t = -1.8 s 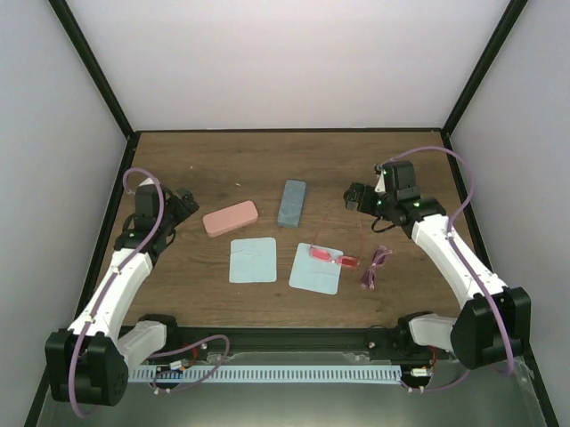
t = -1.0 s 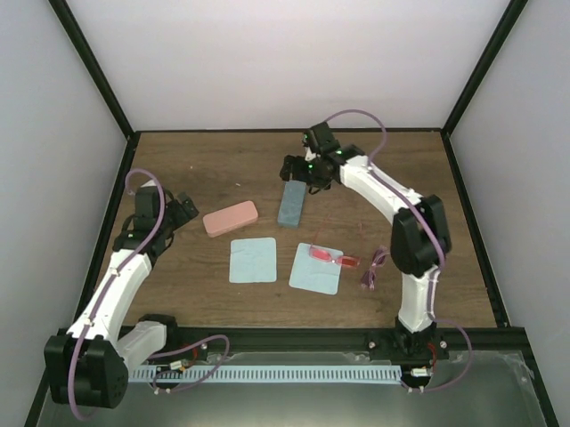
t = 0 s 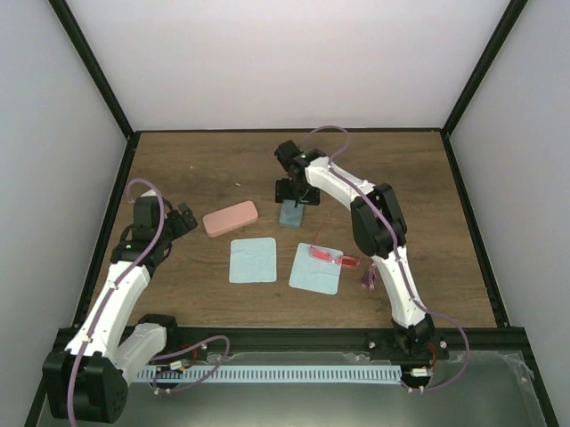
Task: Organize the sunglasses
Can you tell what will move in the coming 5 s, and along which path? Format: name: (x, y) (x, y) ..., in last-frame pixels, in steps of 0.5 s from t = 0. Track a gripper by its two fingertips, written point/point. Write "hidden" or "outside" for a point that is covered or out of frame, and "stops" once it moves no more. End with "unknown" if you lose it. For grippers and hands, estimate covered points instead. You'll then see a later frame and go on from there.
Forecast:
blue-grey glasses case with green lining: (293, 204) (293, 204) (294, 204) (294, 204) (296, 204) (288, 201) (271, 197) (262, 194) (257, 193) (257, 193) (261, 190)
robot's left gripper: (163, 225)/(191, 210) (164, 227)/(192, 213) (168, 225)/(196, 210) (168, 225)/(195, 210) (166, 226)/(194, 211) (166, 225)/(194, 211) (196, 204)/(215, 192) (235, 189)/(249, 179) (234, 189)/(249, 179) (232, 194)/(249, 185) (232, 193)/(249, 184)
robot's right gripper: (282, 201)/(307, 202) (283, 197)/(304, 197) (283, 186)/(313, 185) (282, 198)/(312, 196) (282, 205)/(310, 202) (286, 204)/(308, 202) (266, 194)/(283, 193) (255, 200)/(265, 199) (255, 194)/(263, 195) (255, 193)/(263, 196) (259, 190)/(267, 194)

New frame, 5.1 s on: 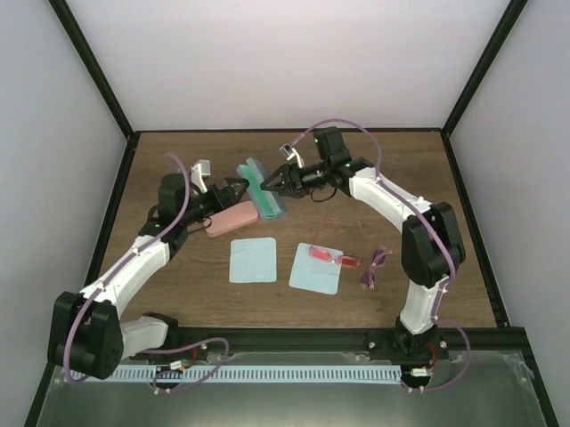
blue-grey glasses case with green lining: (262, 189) (265, 190) (269, 195) (277, 203) (280, 208) stops
robot's left gripper: (232, 193)/(249, 184) (231, 203)/(250, 191) (227, 196)/(248, 185) (228, 201)/(249, 191) (244, 195)/(266, 187) (251, 192)/(272, 185) (250, 191)/(269, 185) (244, 190)/(246, 189) (226, 234)/(226, 234) (231, 251)/(231, 251) (231, 250)/(231, 250)
robot's right gripper: (262, 186)/(270, 191) (266, 181)/(274, 184) (270, 195)/(281, 197) (274, 207)/(289, 208) (278, 201)/(297, 199) (285, 198)/(302, 196) (295, 205)/(304, 203) (282, 229)/(285, 229) (262, 262)/(265, 261) (269, 281)/(272, 279) (269, 279)/(274, 277)

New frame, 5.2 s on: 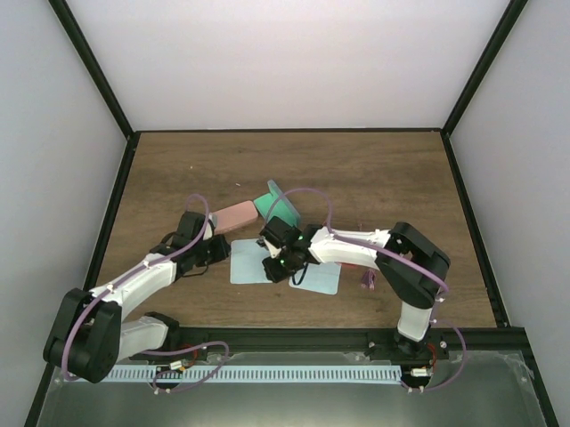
light blue cleaning cloth: (254, 262) (256, 263) (261, 266) (264, 269) stops
robot's left gripper: (231, 248)/(231, 248) (229, 249)/(230, 249) (225, 250)/(232, 248) (219, 246)/(240, 238) (235, 247)/(256, 239) (238, 251)/(246, 248) (239, 253)/(249, 249) (244, 252)/(248, 251) stops
robot's right gripper: (268, 277)/(272, 275) (273, 282)/(276, 281) (283, 289)/(288, 286) (275, 261)/(285, 257) (283, 251)/(293, 247) (283, 246)/(293, 242) (283, 246)/(293, 243) (283, 246)/(293, 243) (284, 245)/(293, 242) (278, 247)/(288, 243) (277, 249)/(285, 247)

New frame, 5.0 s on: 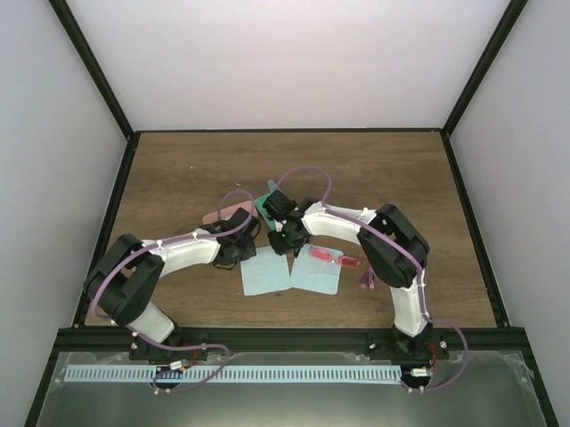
robot's right gripper: (278, 249)/(285, 247) (277, 248)/(284, 246) (278, 247)/(282, 245) (280, 246)/(280, 246) (276, 245)/(276, 245) (275, 243)/(275, 243) (272, 242)/(272, 241) (274, 242)/(274, 242) (274, 247)/(274, 247) (275, 253)/(275, 253) (276, 253)/(276, 253)

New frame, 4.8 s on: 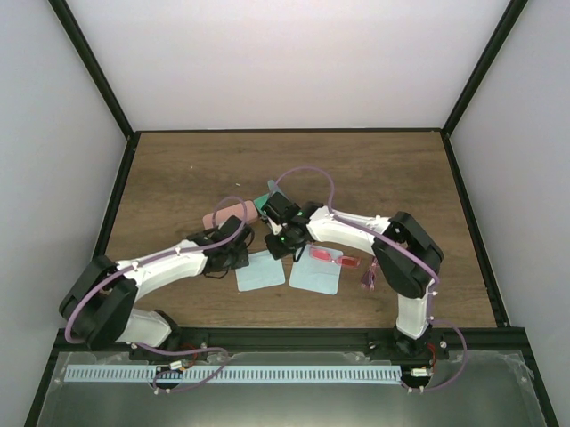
robot's left gripper: (238, 258)/(238, 258) (239, 262)/(239, 262) (240, 266)/(240, 266) (238, 271)/(238, 271) (240, 273)/(240, 273) (241, 273)/(241, 273) (231, 275)/(243, 273) (229, 273)/(241, 271) (228, 269)/(243, 266) (232, 265)/(247, 263) (243, 265)/(243, 265)
robot's right gripper: (275, 251)/(275, 251) (279, 257)/(279, 257) (280, 265)/(280, 265) (279, 267)/(279, 267) (281, 267)/(281, 266) (283, 269)/(283, 269) (283, 270)/(285, 269) (281, 272)/(281, 272) (282, 276)/(285, 275) (280, 274)/(286, 271) (276, 269)/(280, 268)

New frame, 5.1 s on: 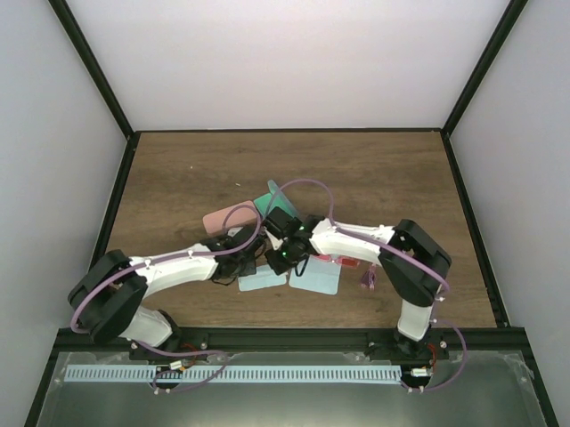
robot's left gripper: (244, 266)/(244, 266) (246, 267)/(246, 267) (246, 267)/(246, 267) (243, 261)/(243, 261) (253, 268)/(253, 268) stops
robot's right gripper: (274, 267)/(275, 267) (266, 266)/(266, 266) (267, 270)/(268, 270) (266, 269)/(267, 269) (261, 269)/(262, 268) (260, 269)/(260, 268) (264, 276)/(264, 276) (270, 282)/(271, 282) (262, 265)/(263, 265) (263, 269)/(264, 269) (269, 276)/(270, 275)

